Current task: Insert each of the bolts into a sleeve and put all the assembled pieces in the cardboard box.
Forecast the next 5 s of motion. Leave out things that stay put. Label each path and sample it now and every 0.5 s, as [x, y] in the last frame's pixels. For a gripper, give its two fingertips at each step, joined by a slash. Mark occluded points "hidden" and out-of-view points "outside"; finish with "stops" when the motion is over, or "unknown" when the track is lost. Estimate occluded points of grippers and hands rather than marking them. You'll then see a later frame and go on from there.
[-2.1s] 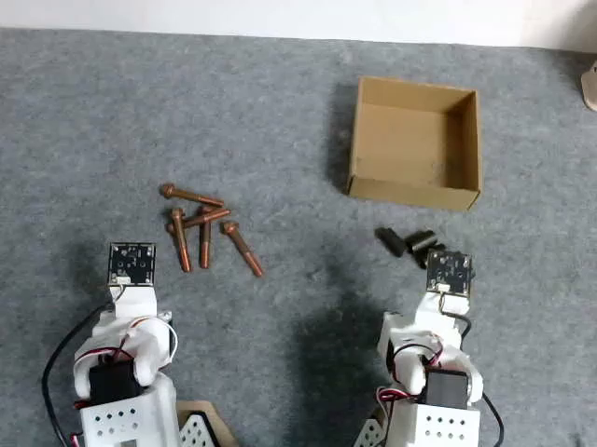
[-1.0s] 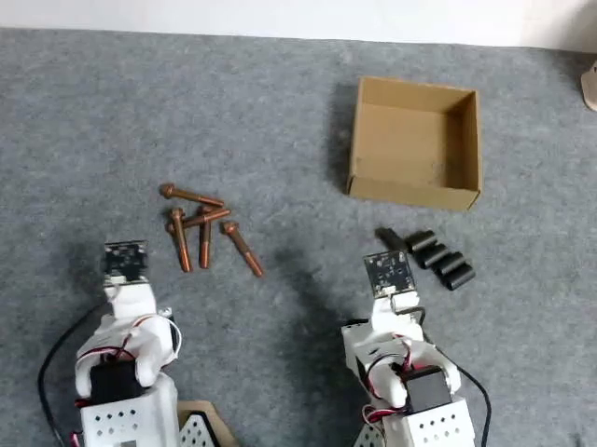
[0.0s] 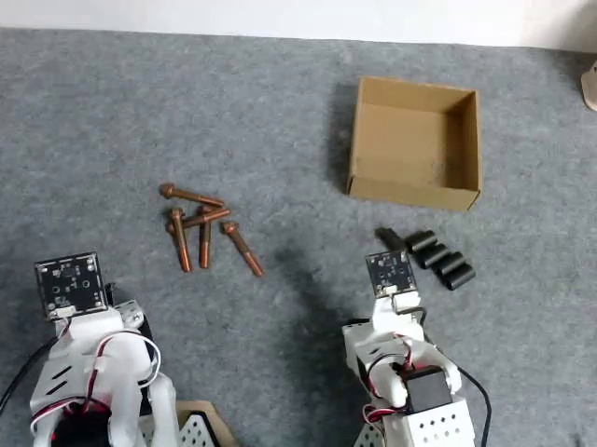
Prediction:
left gripper: [103, 287]/[112, 284] [105, 277]/[116, 274] [108, 267]/[119, 265] [118, 255]/[132, 253] [138, 239]/[160, 239] [151, 232]/[178, 231] [159, 231]/[189, 228] [167, 230]/[199, 225] [170, 231]/[206, 224] [180, 231]/[214, 228] [176, 226]/[205, 222]

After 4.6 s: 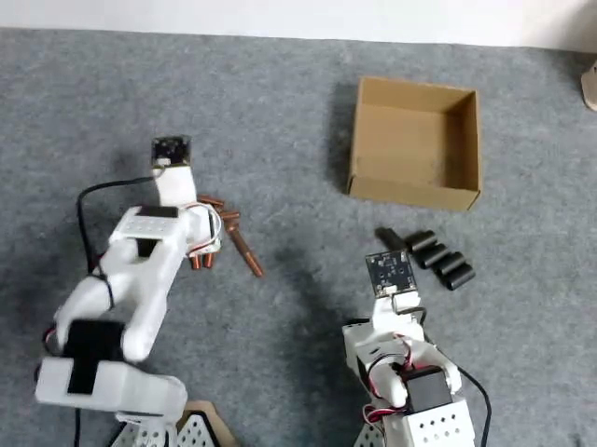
copper bolt: [191, 238] [185, 232] [180, 226] [181, 223] [181, 224] [183, 232] [184, 239] [185, 246] [185, 253] stops
copper bolt: [208, 219] [199, 208] [193, 199] [198, 197] [198, 197] stops
copper bolt: [210, 237] [204, 232] [199, 228] [203, 229] [204, 230] [200, 233] [196, 236] stops
left gripper: [183, 231]/[215, 229] [175, 225]/[202, 221] [168, 221]/[190, 214] [167, 219]/[189, 214] [172, 219]/[194, 216] [174, 226]/[194, 223] [177, 233]/[193, 230] [178, 240]/[192, 236] [179, 245]/[191, 242] stops
right gripper: [382, 318]/[373, 320] [382, 318]/[373, 320] [382, 318]/[373, 320] [382, 318]/[373, 320] [382, 318]/[373, 320] [382, 318]/[373, 320] [382, 318]/[373, 320] [383, 317]/[373, 319] [383, 314]/[373, 317] [401, 312]/[389, 315] [415, 291]/[400, 294]

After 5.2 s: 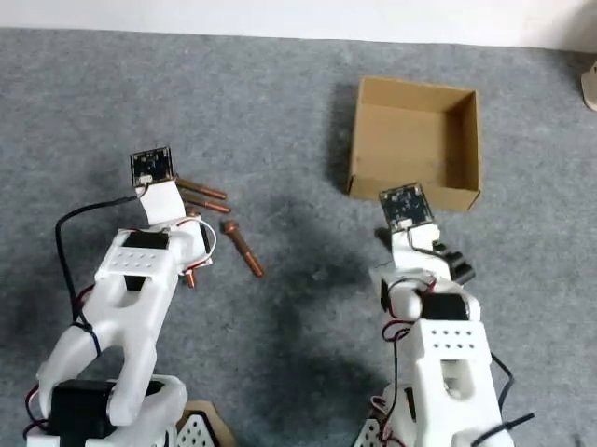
copper bolt: [186, 255] [186, 255] [186, 255] [186, 255] [186, 255] [186, 255] [186, 257] [189, 265] [192, 274] [227, 244] hidden
black sleeve: [391, 241] [391, 241] hidden hidden hidden hidden hidden hidden hidden [360, 261] [360, 258]
left gripper: [179, 247]/[190, 244] [179, 247]/[190, 244] [179, 247]/[190, 244] [179, 247]/[190, 244] [179, 247]/[190, 244] [179, 247]/[190, 244] [180, 248]/[191, 246] [183, 255]/[194, 254] [186, 263]/[197, 262] [220, 232]/[231, 232] [238, 226]/[249, 227]
right gripper: [417, 277]/[399, 281] [422, 262]/[400, 271] [421, 250]/[397, 262] [415, 240]/[391, 254] [411, 236]/[389, 250] [406, 236]/[388, 248] [401, 238]/[386, 249] [393, 249]/[378, 258] [385, 261]/[369, 268] [370, 255]/[354, 261] [368, 253]/[351, 260]

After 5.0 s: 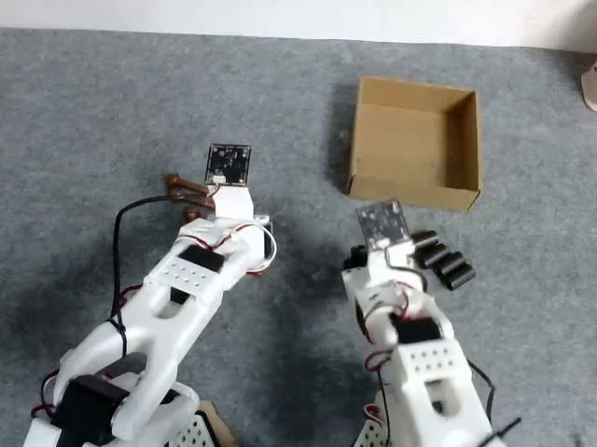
copper bolt: hidden [257, 197] [271, 193] [283, 204] [293, 219] [296, 221] [299, 226] [303, 234] [307, 241] [327, 246] [351, 251]
black sleeve: [360, 258] [344, 240] [328, 248] [319, 252] [319, 252] [319, 252] hidden hidden hidden hidden hidden
left gripper: [238, 226]/[249, 227] [252, 186]/[266, 181] [264, 181]/[279, 174] [274, 192]/[289, 183] [285, 207]/[301, 200] [289, 207]/[305, 200] [293, 214]/[311, 206] [299, 223]/[317, 215] [304, 232]/[323, 224] [295, 232]/[338, 234] [282, 230]/[356, 243]
right gripper: [368, 253]/[351, 260] [354, 237]/[334, 246] [338, 244]/[319, 253] [329, 248]/[310, 257] [329, 248]/[310, 257] [329, 248]/[310, 257] [330, 248]/[310, 257] [330, 248]/[310, 258] [330, 249]/[311, 258] [344, 251]/[324, 259] [361, 254]/[342, 261]

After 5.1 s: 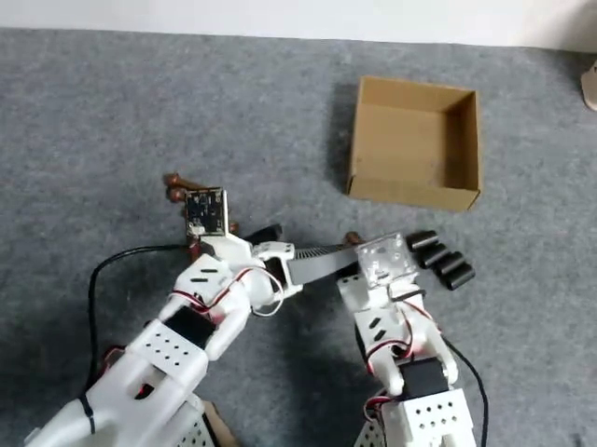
copper bolt: [355, 251] [360, 223] [364, 196] [368, 168] [366, 158] [365, 152] hidden hidden [388, 172] stops
left gripper: [279, 229]/[359, 245] [275, 228]/[357, 245] [270, 227]/[355, 244] stops
right gripper: [365, 254]/[345, 262] [370, 226]/[351, 232] [375, 197]/[357, 201] [381, 169]/[363, 171] [378, 158]/[360, 159] [380, 151]/[361, 150] [391, 152]/[368, 149] [414, 159]/[382, 148] [452, 185]/[418, 171] [476, 231]/[447, 216] [471, 267]/[446, 249]

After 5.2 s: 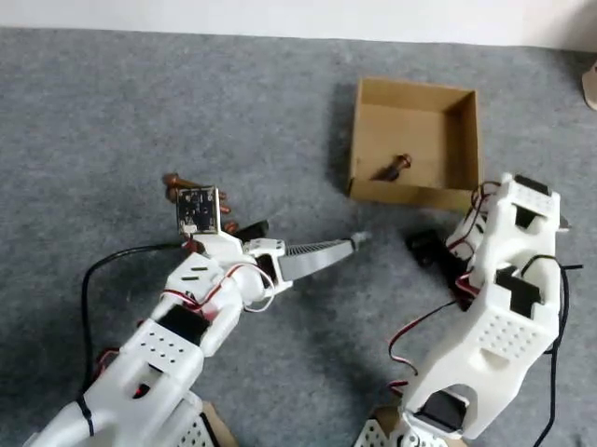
black sleeve: [461, 280] [463, 281] [464, 282] [462, 284] [459, 287] [458, 288] [459, 288] [460, 289] [442, 282] [411, 272] [382, 265]
left gripper: [266, 226]/[354, 244] [266, 226]/[354, 244] [266, 226]/[354, 244] [266, 226]/[354, 244] [266, 226]/[354, 244] [266, 226]/[354, 244] [266, 226]/[354, 244] [266, 226]/[354, 244] [266, 226]/[353, 242] [267, 225]/[352, 239] [249, 215]/[294, 204]
right gripper: [469, 281]/[445, 263] [472, 284]/[448, 259] [474, 286]/[452, 256] [476, 287]/[459, 255] [478, 288]/[466, 256] [475, 289]/[466, 260] [470, 292]/[461, 267] [465, 294]/[456, 274] [448, 287]/[438, 270] [423, 274]/[411, 260] [393, 269]/[382, 255]

